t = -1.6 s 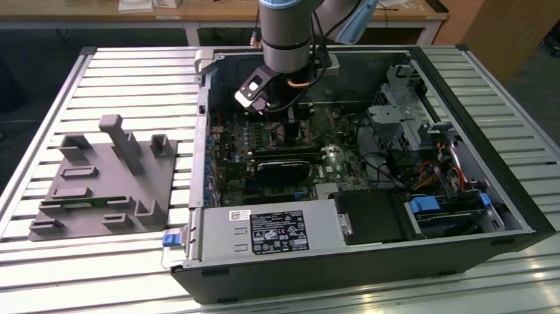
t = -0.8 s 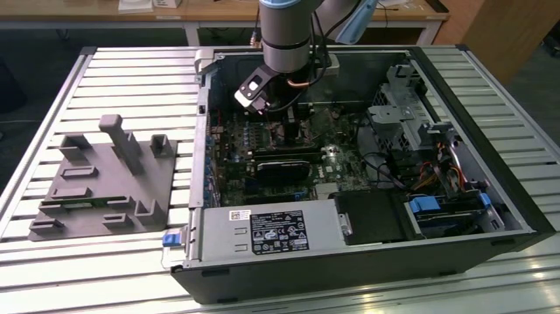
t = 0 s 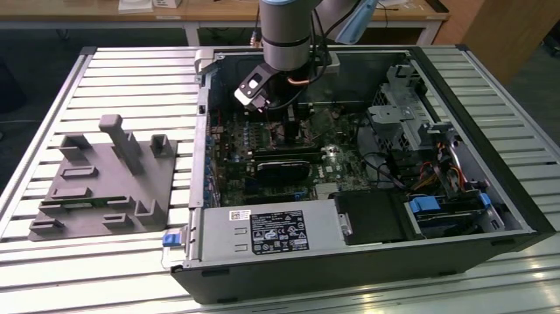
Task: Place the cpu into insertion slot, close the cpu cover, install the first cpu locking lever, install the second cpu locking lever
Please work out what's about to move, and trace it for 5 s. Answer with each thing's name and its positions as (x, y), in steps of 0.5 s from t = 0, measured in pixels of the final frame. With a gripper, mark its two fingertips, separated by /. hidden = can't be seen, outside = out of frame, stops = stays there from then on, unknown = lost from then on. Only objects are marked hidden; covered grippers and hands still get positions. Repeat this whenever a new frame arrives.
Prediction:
gripper: (289, 145)/(287, 129) (290, 146)/(287, 130) (290, 146)/(287, 129) (290, 145)/(287, 128) (290, 144)/(287, 128) (290, 143)/(287, 129) (289, 141)/(288, 133) (289, 138)/(288, 136) (289, 137)/(289, 137) (289, 134)/(289, 134) (289, 130)/(289, 130)

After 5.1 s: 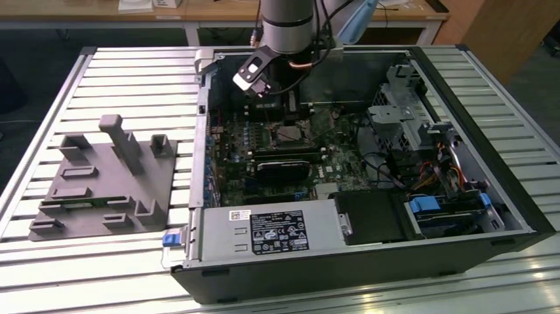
gripper: (289, 130)/(289, 129) (290, 125)/(290, 125) (290, 120)/(290, 120) (291, 119)/(291, 119) (291, 119)/(291, 119) (291, 119)/(291, 119) (290, 119)/(290, 119) (290, 119)/(290, 119) (295, 118)/(295, 118) (306, 118)/(306, 117) (314, 117)/(314, 117)

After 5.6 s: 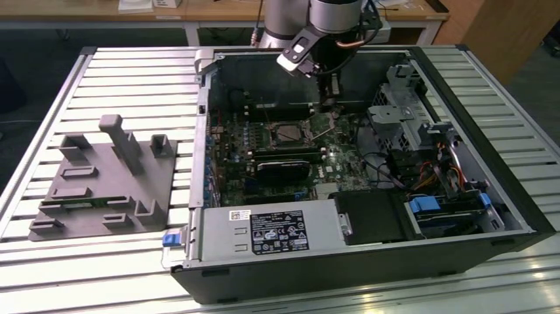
gripper: (323, 116)/(323, 116) (329, 115)/(329, 115) (334, 115)/(334, 114) (338, 114)/(338, 114) (338, 115)/(338, 114) (338, 116)/(338, 116) (339, 117)/(339, 117) (339, 119)/(339, 119) stops

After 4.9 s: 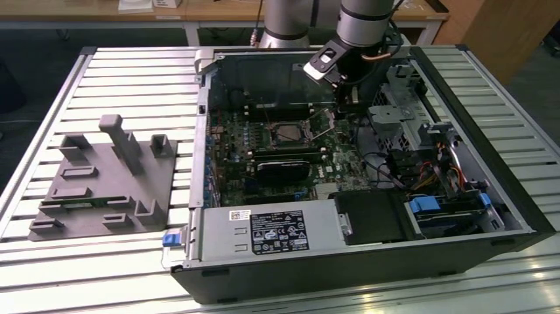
metal CPU socket cover: (320, 124) (320, 123) (319, 123) (319, 122) (316, 121) (314, 120) (311, 119) (308, 118) (303, 120) (292, 129) (288, 133)
gripper: (337, 122)/(337, 122) (336, 122)/(336, 122) (335, 122)/(335, 122) (331, 123)/(331, 122) (329, 123)/(328, 123) (325, 123)/(325, 123) (321, 123)/(321, 123) (317, 123)/(317, 123) (312, 124)/(312, 123) (308, 124)/(308, 124) (306, 124)/(306, 124)

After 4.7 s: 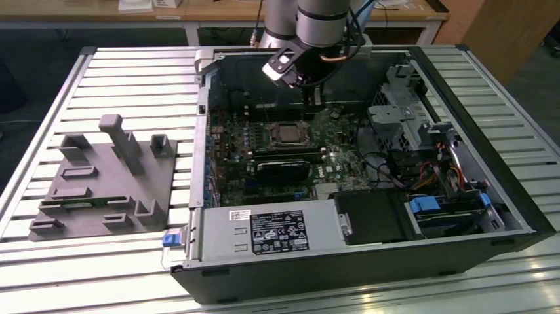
gripper: (307, 124)/(307, 124) (306, 124)/(306, 124) (304, 125)/(304, 125) (301, 127)/(301, 127) (298, 129)/(298, 129) (294, 131)/(294, 130) stops

